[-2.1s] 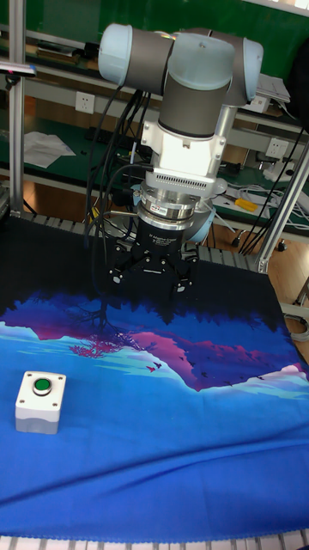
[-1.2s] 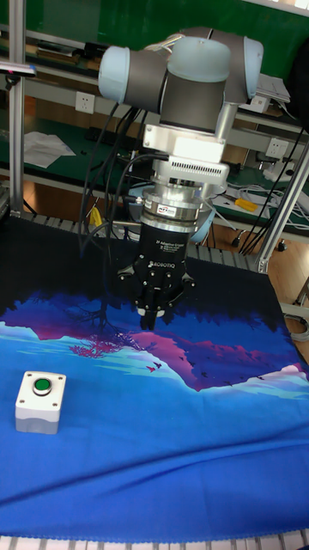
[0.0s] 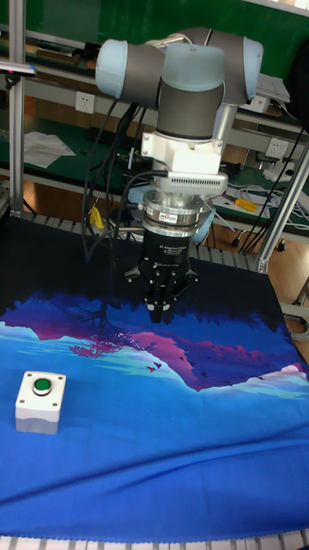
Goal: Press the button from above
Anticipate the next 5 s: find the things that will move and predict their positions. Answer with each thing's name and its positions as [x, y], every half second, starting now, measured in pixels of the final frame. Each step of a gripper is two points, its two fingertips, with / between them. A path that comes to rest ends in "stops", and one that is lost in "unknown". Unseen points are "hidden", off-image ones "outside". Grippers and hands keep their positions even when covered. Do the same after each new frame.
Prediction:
black two-finger gripper: [154, 322]/[158, 322] [153, 321]/[156, 321] [152, 320]/[156, 321] [151, 320]/[155, 320] [152, 323]/[156, 324] [147, 327]/[151, 328] [134, 333]/[138, 333] [114, 343]/[118, 343] [74, 367]/[77, 367] [65, 373]/[69, 373] [55, 377]/[63, 376]

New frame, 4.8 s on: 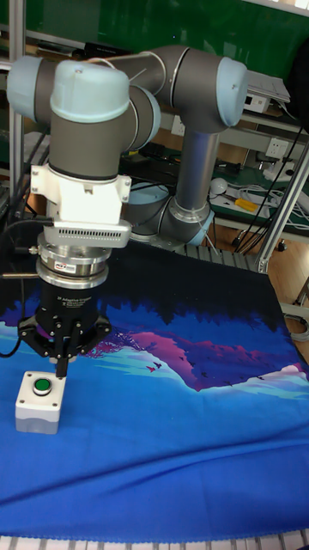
black two-finger gripper: [59, 376]/[63, 376] [47, 378]/[62, 375] [35, 380]/[61, 373] [29, 381]/[62, 372] [35, 380]/[75, 369] [41, 379]/[87, 366] [43, 384]/[90, 370] [43, 387]/[90, 373] stops

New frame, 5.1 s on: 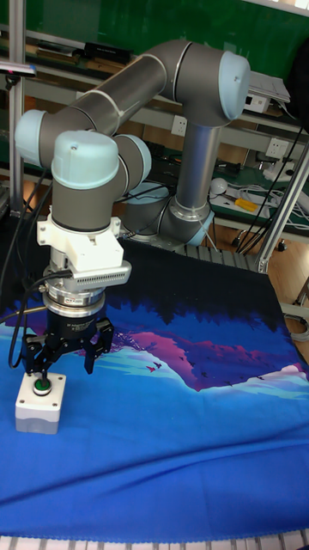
black two-finger gripper: [44, 387]/[89, 372] [45, 387]/[89, 373] [45, 388]/[89, 374] [45, 388]/[88, 375] [44, 388]/[88, 375] [45, 387]/[89, 374] [43, 385]/[87, 371] [40, 382]/[84, 368] [38, 379]/[81, 365] [37, 378]/[80, 364] [37, 377]/[78, 363]

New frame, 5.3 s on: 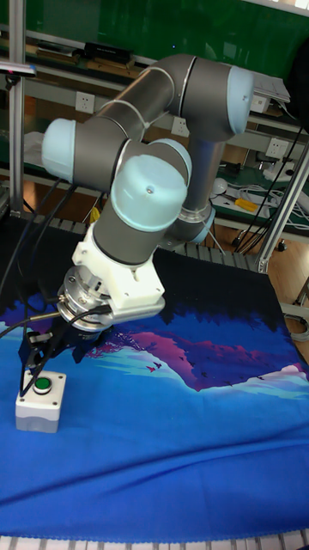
black two-finger gripper: [36, 377]/[77, 362] [37, 380]/[78, 365] [38, 384]/[79, 369] [40, 387]/[80, 372] [39, 386]/[80, 371] [39, 383]/[80, 368] [39, 382]/[80, 367] [39, 382]/[80, 366] [40, 382]/[80, 366] stops

